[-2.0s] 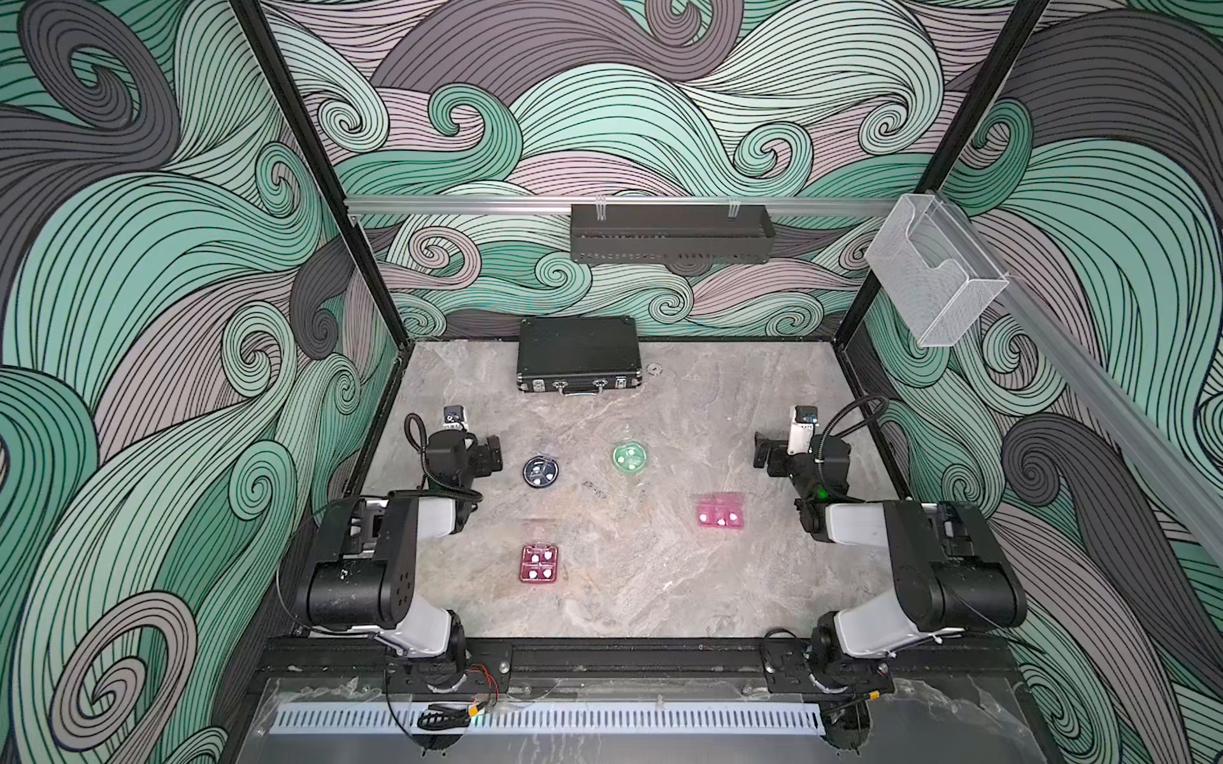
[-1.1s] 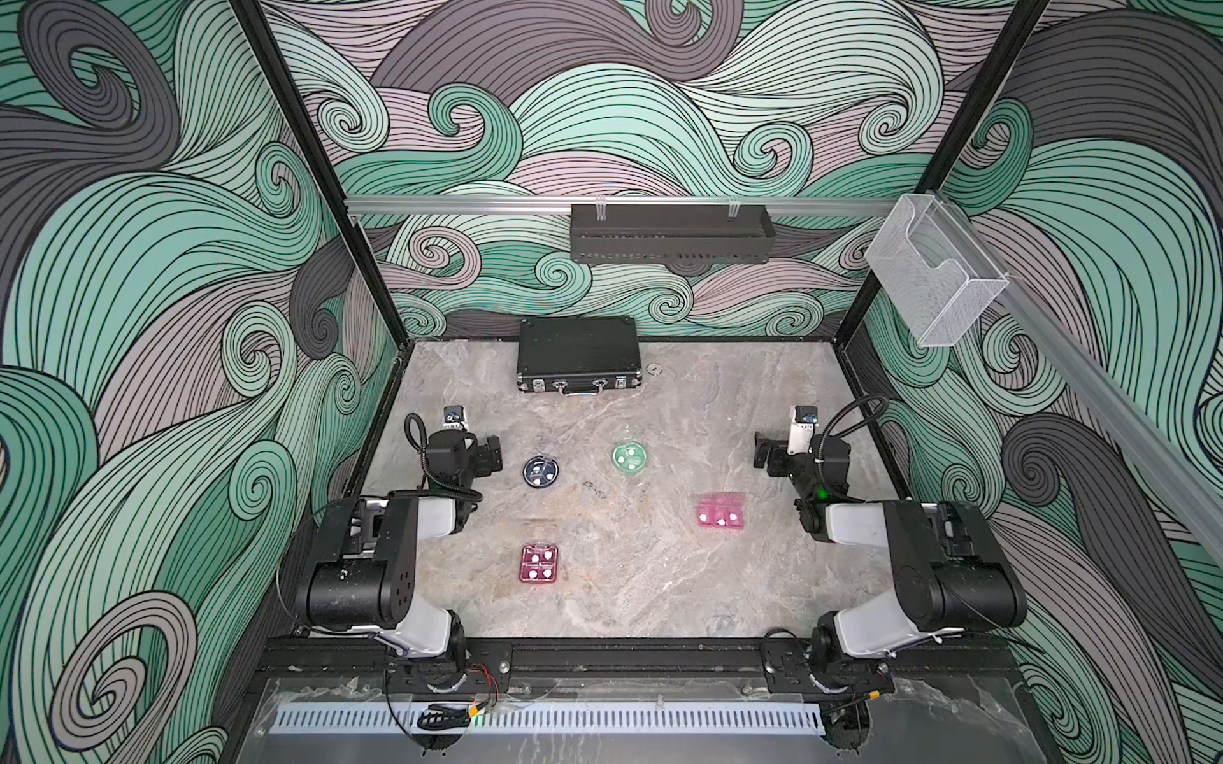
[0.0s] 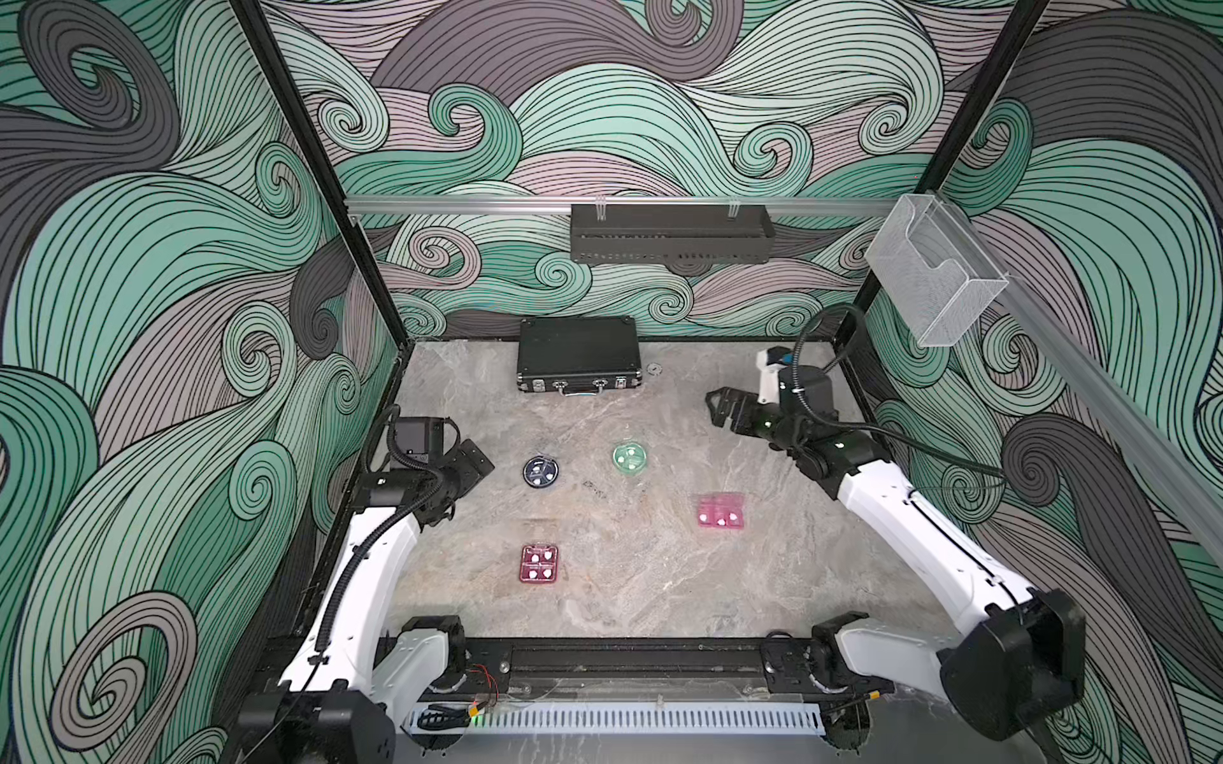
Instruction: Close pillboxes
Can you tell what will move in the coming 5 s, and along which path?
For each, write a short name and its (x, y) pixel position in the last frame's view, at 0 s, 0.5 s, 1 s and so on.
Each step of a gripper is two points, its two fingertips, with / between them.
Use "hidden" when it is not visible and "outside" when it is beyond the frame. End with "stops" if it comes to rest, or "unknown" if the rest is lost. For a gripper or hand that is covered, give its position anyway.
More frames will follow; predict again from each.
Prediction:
dark red square pillbox: (539, 560) (539, 560) (539, 560) (539, 560) (537, 563) (550, 555) (595, 525) (638, 520) stops
robot's left gripper: (447, 497)/(484, 461) (425, 475)/(470, 441) (411, 482)/(459, 447) (410, 483)/(457, 448) (409, 483)/(456, 448) (412, 483)/(459, 448) (445, 496)/(488, 463) (526, 516)/(561, 500) (579, 543)/(600, 538) (603, 537)/(607, 536) (612, 537)/(617, 536)
robot's right gripper: (708, 396)/(750, 405) (586, 489)/(612, 465) (543, 537)/(558, 510) (536, 537)/(547, 518) (540, 537)/(545, 528) (561, 531)/(562, 529) (619, 504)/(620, 503) (665, 507)/(666, 507) (655, 506)/(675, 499) (660, 491)/(677, 489) (659, 491)/(669, 492)

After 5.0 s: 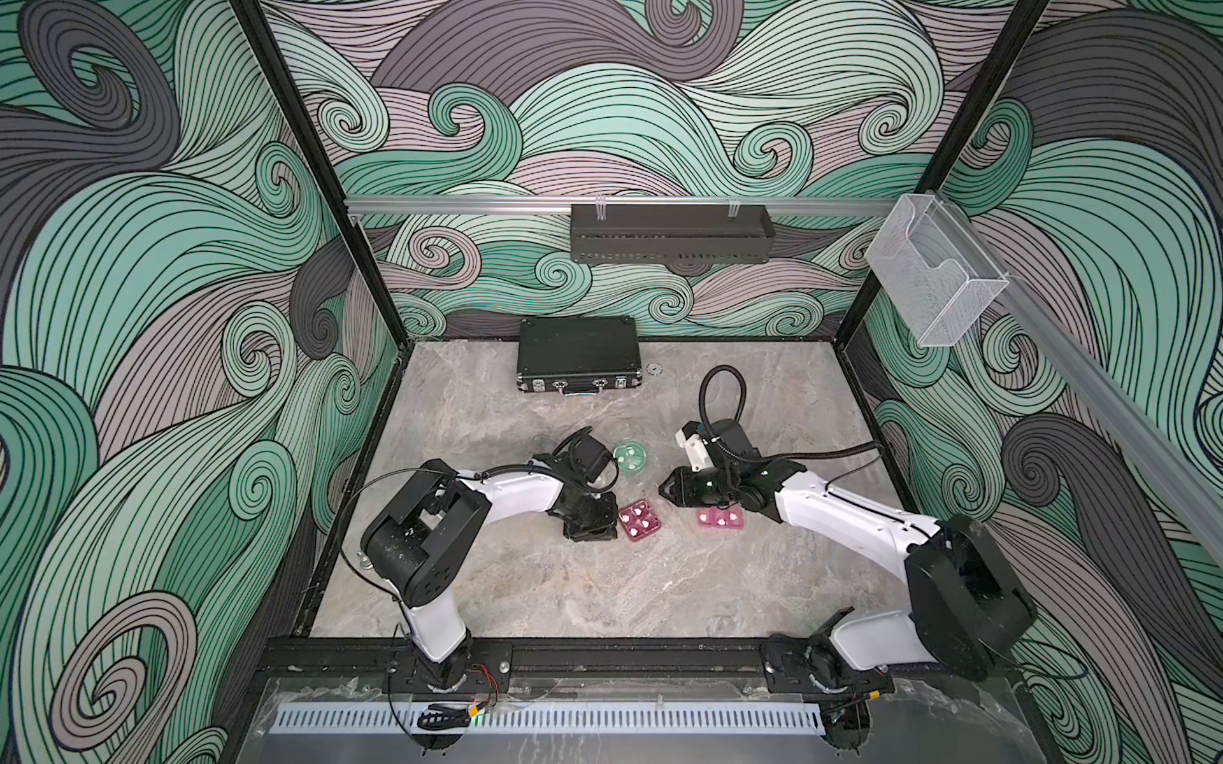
robot's left gripper: (611, 538)/(616, 536) (613, 536)/(619, 534) (615, 533)/(621, 532) (614, 535)/(619, 534) (614, 535)/(619, 534) (608, 533)/(615, 531) (555, 506)/(581, 497) (517, 492)/(550, 478) (515, 493)/(549, 478) (514, 496)/(547, 482) (504, 490)/(538, 475)
robot's right gripper: (660, 490)/(670, 491) (654, 494)/(663, 494) (649, 497)/(657, 497) (639, 501)/(649, 502) (628, 518)/(641, 517) (628, 520)/(638, 518) (628, 521)/(639, 516) (626, 524)/(636, 517) (624, 524)/(634, 517) (610, 518)/(621, 511) (603, 506)/(621, 495)

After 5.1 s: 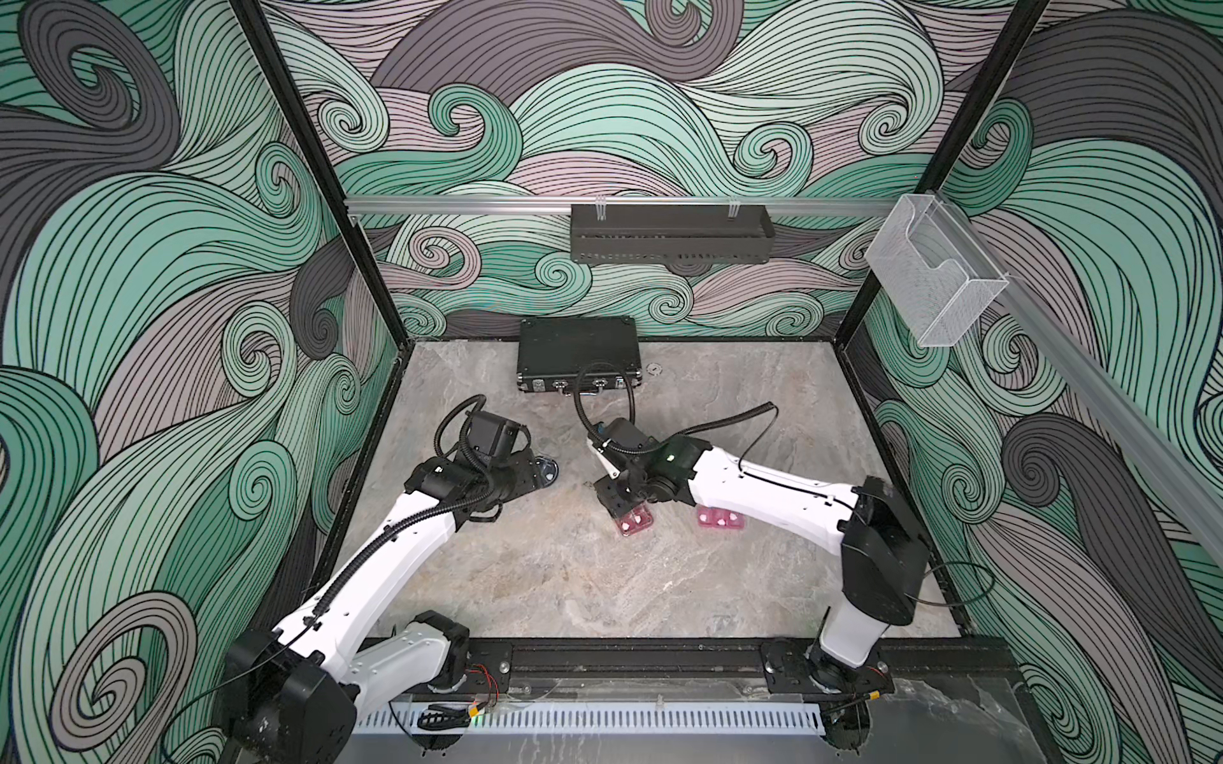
dark blue round pillbox: (541, 470) (541, 470) (541, 470) (541, 470) (542, 471) (554, 481) (576, 498) stops
robot's left gripper: (502, 485)/(536, 470) (499, 471)/(529, 455) (504, 461)/(516, 451) (512, 456)/(516, 452) (527, 453)/(532, 448) (546, 467)/(550, 462) (569, 483)/(574, 479) (560, 487)/(568, 480) (537, 515)/(544, 509) (548, 530)/(552, 527) (555, 531)/(558, 528)
robot's right gripper: (601, 498)/(622, 485) (607, 484)/(630, 472) (616, 473)/(641, 462) (615, 472)/(640, 462) (617, 471)/(642, 461) (620, 476)/(645, 468) (626, 486)/(652, 477) (622, 479)/(648, 470) (600, 458)/(615, 452) (589, 465)/(600, 461) (581, 463)/(592, 460)

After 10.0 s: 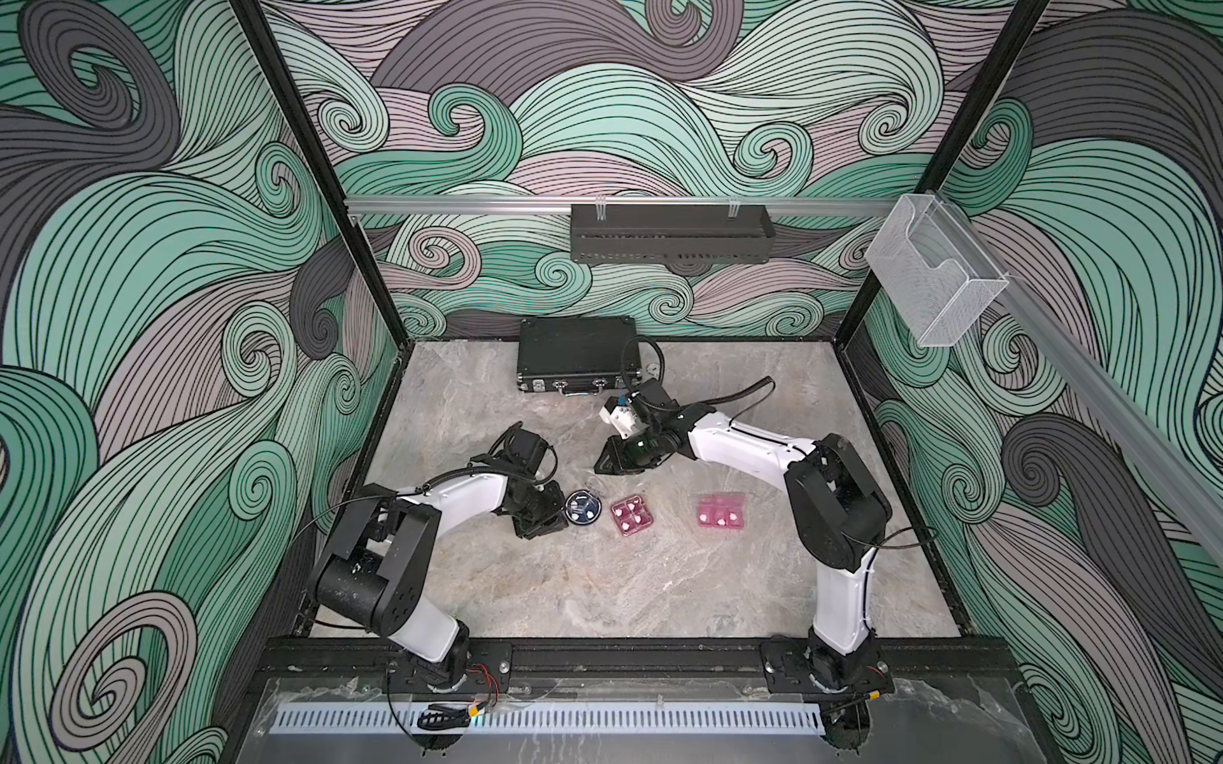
robot's left gripper: (563, 527)/(567, 525) (563, 527)/(567, 525) (563, 527)/(567, 525) (563, 527)/(567, 525) (563, 527)/(567, 525) (563, 527)/(567, 525) (562, 526)/(566, 524) (560, 523)/(564, 521) (544, 505)/(550, 502) stops
robot's right gripper: (595, 469)/(604, 469) (593, 472)/(603, 471) (592, 466)/(601, 465) (588, 475)/(596, 474) (587, 478)/(594, 477) (581, 493)/(587, 492) (582, 507)/(589, 505) (575, 503)/(582, 501) (574, 511)/(581, 509) stops

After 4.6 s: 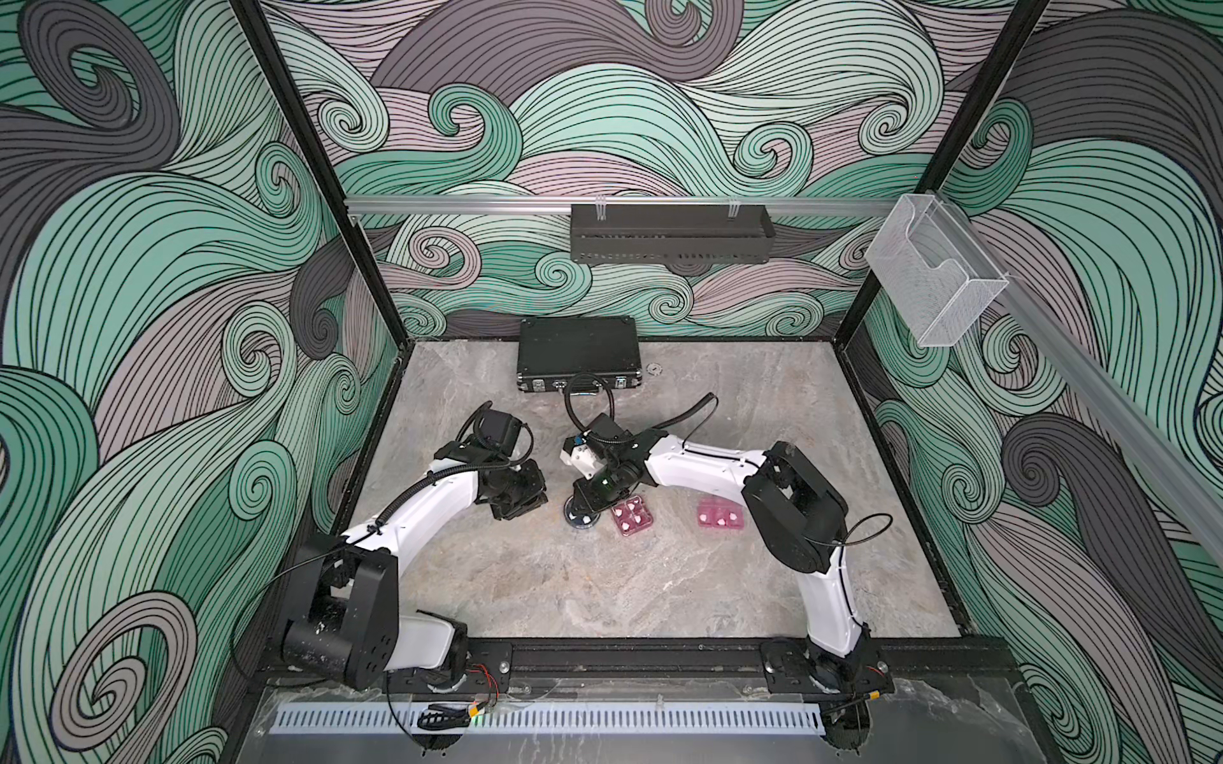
robot's left gripper: (540, 503)/(545, 499) (538, 502)/(544, 499) (538, 497)/(548, 491) (550, 493)/(581, 481) (566, 489)/(596, 487) (572, 500)/(603, 504) (570, 505)/(600, 509) (565, 488)/(600, 492) (530, 474)/(566, 467) stops
robot's right gripper: (574, 513)/(580, 510) (569, 515)/(576, 511) (565, 501)/(580, 493) (618, 467)/(649, 460) (635, 464)/(676, 459) (637, 465)/(678, 460) (637, 467)/(679, 463) (630, 460)/(670, 457) (617, 450)/(652, 453) (614, 451)/(649, 451) (606, 460)/(641, 459)

